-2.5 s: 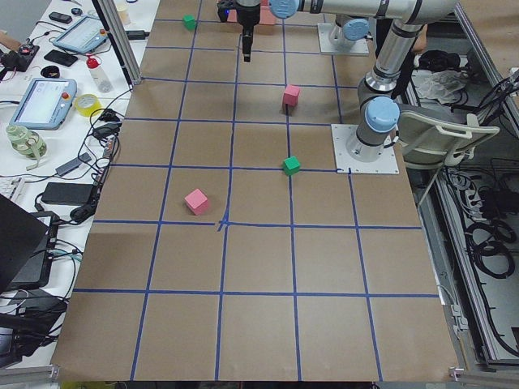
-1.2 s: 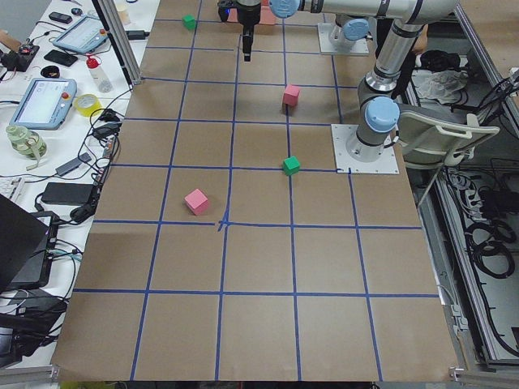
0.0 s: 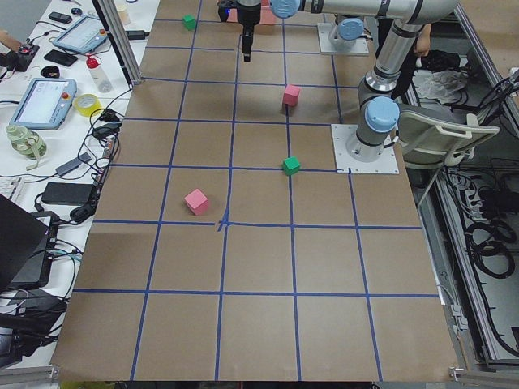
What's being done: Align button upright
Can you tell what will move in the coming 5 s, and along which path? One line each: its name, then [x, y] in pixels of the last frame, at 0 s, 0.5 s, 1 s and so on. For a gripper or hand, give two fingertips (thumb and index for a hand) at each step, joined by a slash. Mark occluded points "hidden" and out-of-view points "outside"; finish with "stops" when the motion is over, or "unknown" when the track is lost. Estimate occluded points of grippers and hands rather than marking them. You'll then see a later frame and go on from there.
robot's right gripper: outside outside outside [246, 4]/outside [247, 11]/[250, 1] [251, 15]/[254, 6] [252, 9]/[253, 8] outside outside outside [255, 6]/outside

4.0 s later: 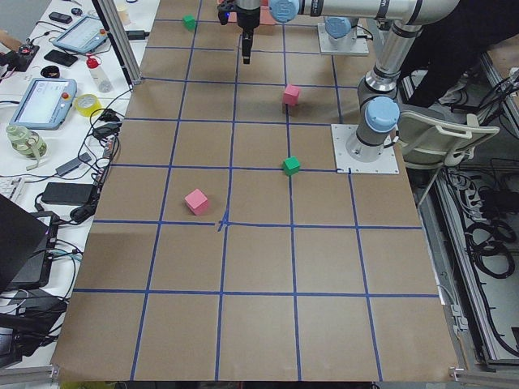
robot's right gripper: outside outside [255, 5]/outside [259, 15]/[261, 5] [258, 17]/[260, 9] [257, 11]/[257, 11] [252, 1]/[252, 1] outside outside [242, 8]/outside [242, 14]/[245, 6]

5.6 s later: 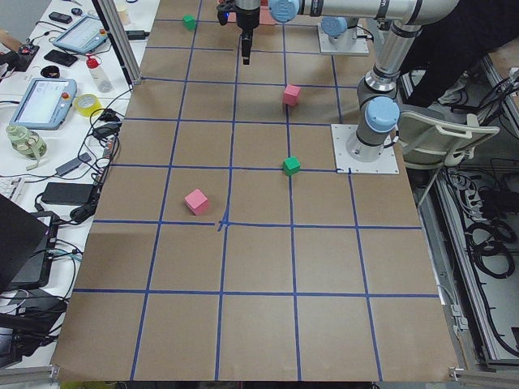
yellow-capped push button: hidden hidden hidden hidden hidden [222, 60] [222, 68] [223, 76] [223, 83] stops
robot's right gripper: [244, 13]/[245, 8] [243, 3]/outside outside [226, 9]/[228, 4] [221, 47]/[223, 43] [218, 68]/[220, 63] [216, 83]/[219, 78] [217, 86]/[220, 81] [215, 85]/[221, 76] [214, 61]/[219, 51] [224, 14]/[228, 4]

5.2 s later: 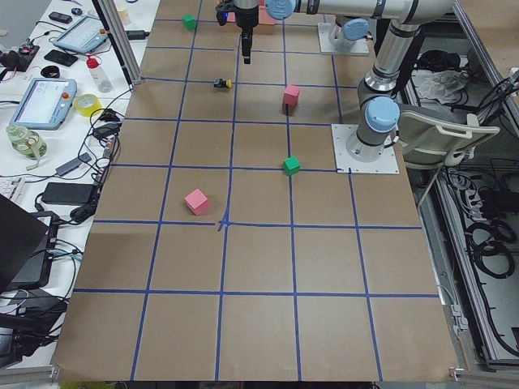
hand on the left: outside outside [51, 61]/[66, 60] [57, 64]/[69, 62] [57, 59]/[72, 62] [57, 62]/[71, 63] [56, 65]/[70, 64] outside outside outside [10, 49]/[17, 49]
robot's left gripper: [247, 65]/[249, 50] [243, 72]/[243, 57] [242, 69]/[240, 54] [240, 69]/[237, 55] [237, 70]/[234, 55] [239, 71]/[236, 57] [239, 71]/[236, 56] [236, 73]/[234, 59] [235, 80]/[236, 67] [230, 85]/[232, 74] [228, 87]/[230, 76]
robot's right gripper: [230, 3]/outside outside outside outside [240, 4]/outside [242, 6]/outside [243, 8]/outside [244, 9]/outside [249, 9]/outside [251, 13]/[249, 1] [247, 8]/outside

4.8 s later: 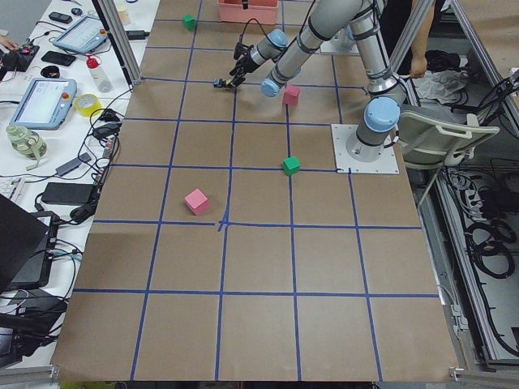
yellow-capped push button: [223, 83] [223, 83] [222, 84] [221, 84] [222, 71] hidden hidden hidden hidden [237, 77] [237, 77]
middle hand: [423, 74]/[414, 79] [426, 75]/[418, 80] [436, 78]/[429, 84] [461, 87]/[454, 94] [473, 106]/[464, 117] [470, 116]/[463, 126] [466, 125]/[459, 133] stops
hand on the right: outside outside outside outside outside outside [517, 3]/[512, 9] [517, 13]/[511, 21] [517, 23]/[511, 34] [517, 33]/[510, 46] [517, 30]/[507, 46]
robot's left gripper: [229, 87]/[231, 76] [228, 89]/[229, 78] [227, 90]/[228, 81] [224, 88]/[225, 82] [225, 74]/[224, 68] [244, 75]/[240, 69] [243, 75]/[238, 69] [240, 74]/[234, 70] [243, 73]/[236, 70] [244, 75]/[231, 69] [242, 72]/[231, 60]
robot's right gripper: [248, 11]/[247, 1] [247, 6]/outside [246, 2]/outside stops

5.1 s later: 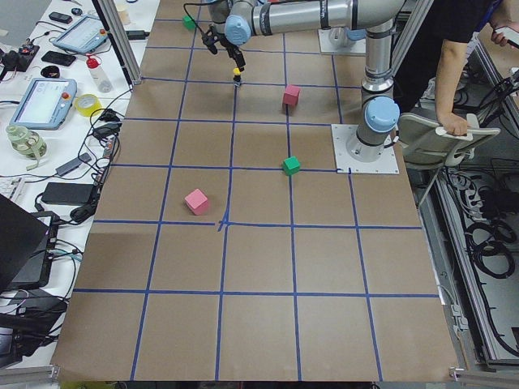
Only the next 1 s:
robot's left gripper: [242, 71]/[233, 58] [242, 64]/[240, 50] [241, 60]/[241, 45]

